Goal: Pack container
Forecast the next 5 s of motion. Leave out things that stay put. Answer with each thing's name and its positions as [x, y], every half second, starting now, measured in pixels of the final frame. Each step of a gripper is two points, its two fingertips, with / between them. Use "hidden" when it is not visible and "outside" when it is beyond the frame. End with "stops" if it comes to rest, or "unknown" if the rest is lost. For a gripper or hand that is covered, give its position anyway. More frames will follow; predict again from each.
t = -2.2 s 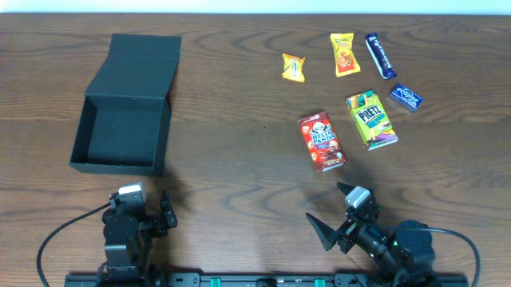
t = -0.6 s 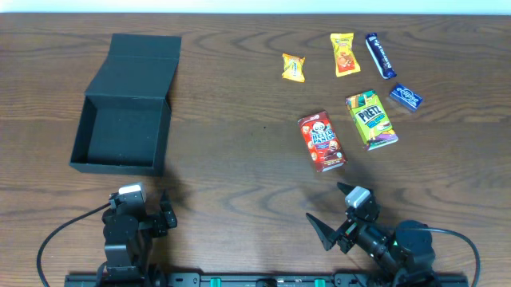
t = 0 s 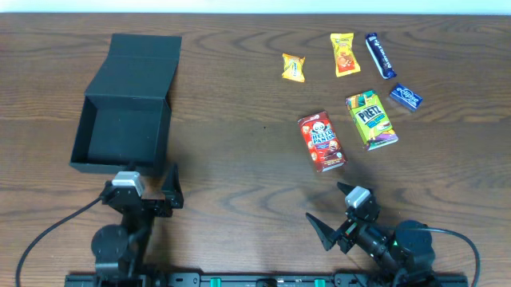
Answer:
black box with open lid: [128, 105] [128, 105] [128, 105] [128, 105] [127, 105] [135, 106] [178, 110] [220, 112] stops
left gripper: [110, 177]/[175, 165] [110, 161]/[177, 154] [111, 135]/[176, 137] [126, 140]/[183, 140] [143, 136]/[176, 136] [168, 135]/[179, 134] [215, 141]/[226, 140] [250, 155]/[260, 155] [251, 155]/[262, 155] [213, 148]/[253, 152] [160, 139]/[220, 145]

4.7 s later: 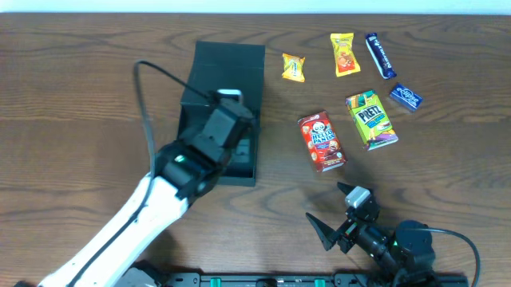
black box with open lid: [221, 114] [221, 114] [221, 114] [221, 114] [221, 114] [221, 114] [221, 112] [236, 108] [241, 106] [246, 107] [249, 108]
small yellow snack packet: [293, 68] [293, 68] [293, 68] [293, 68] [293, 68] [293, 68] [293, 68] [293, 68] [294, 68] [300, 70] [304, 72]
left gripper: [188, 143]/[246, 149] [141, 137]/[203, 142] [110, 133]/[177, 135] [108, 135]/[176, 135] [118, 141]/[181, 142] [130, 152]/[184, 154] [171, 158]/[183, 159] [190, 155]/[200, 155] [197, 155]/[208, 155] [202, 155]/[214, 155] [192, 146]/[222, 148]
right gripper: [307, 214]/[338, 183] [307, 213]/[338, 183] [309, 204]/[332, 189] [321, 198]/[349, 194] [338, 190]/[381, 186] [359, 171]/[414, 166] [359, 174]/[414, 167] [359, 175]/[414, 168] [359, 175]/[414, 169] stops

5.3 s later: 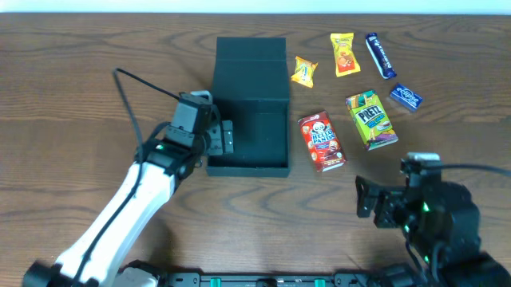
green Pretz box: [371, 120] [371, 120] [371, 120] [372, 119] [373, 119] [374, 119] [340, 106] [272, 112] [237, 124] [233, 134] [233, 139]
left gripper: [172, 134]/[229, 137] [137, 150]/[208, 152] [138, 151]/[209, 153] [131, 154]/[206, 156] [123, 158]/[201, 159] [114, 162]/[196, 163] [101, 170]/[177, 169] [97, 171]/[172, 169] stops
right gripper: [358, 179]/[415, 174] [354, 160]/[419, 162] [365, 134]/[421, 134] [364, 128]/[412, 127] [362, 126]/[401, 125] [360, 124]/[391, 122] [325, 117]/[359, 113] [257, 129]/[292, 124] [221, 138]/[255, 136] [214, 137]/[253, 139] [231, 126]/[280, 127]

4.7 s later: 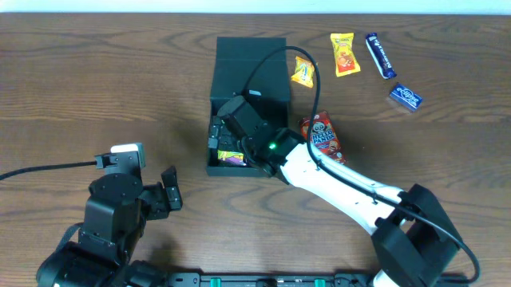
red Hello Panda box: [322, 142] [322, 142] [322, 142] [322, 142] [321, 141] [312, 138] [292, 132] [272, 125] [262, 128] [264, 138] [264, 140]
right gripper: [212, 136]/[255, 139] [244, 120]/[297, 120] [303, 112]/[363, 112] [307, 138]/[358, 134] [305, 146]/[346, 140] [296, 147]/[330, 141] [276, 139]/[310, 135] [256, 131]/[289, 129] [244, 130]/[279, 130] [242, 137]/[281, 137] [246, 134]/[279, 134]

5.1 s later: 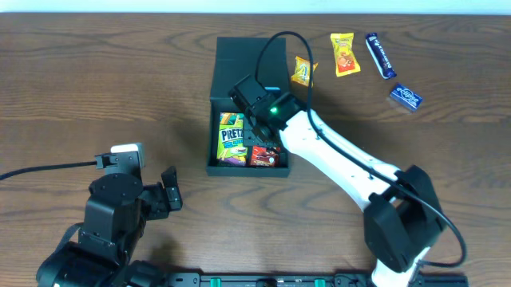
right gripper: [247, 133]/[278, 133] [257, 134]/[268, 134] [261, 138]/[270, 138] [263, 143]/[271, 143] [260, 142]/[268, 142] [258, 140]/[267, 140] [257, 117]/[291, 117] [273, 99]/[347, 91] [347, 37]/[421, 35] [360, 45]/[421, 46] [364, 63]/[406, 64]

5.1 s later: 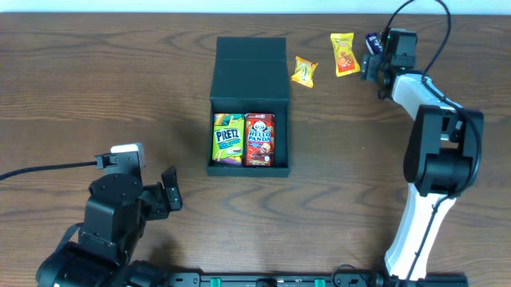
dark blue chocolate bar: [381, 56] [381, 56] [381, 55] [381, 48] [362, 41] [289, 66] hidden [280, 140] stops
right gripper: [364, 67]/[402, 69] [374, 69]/[391, 69] [375, 70]/[389, 71] [375, 65]/[388, 66] [358, 60]/[371, 61] [284, 90]/[298, 88] [269, 126]/[283, 125] [274, 148]/[287, 146] [272, 149]/[288, 148] [267, 116]/[307, 113] [263, 82]/[326, 78]

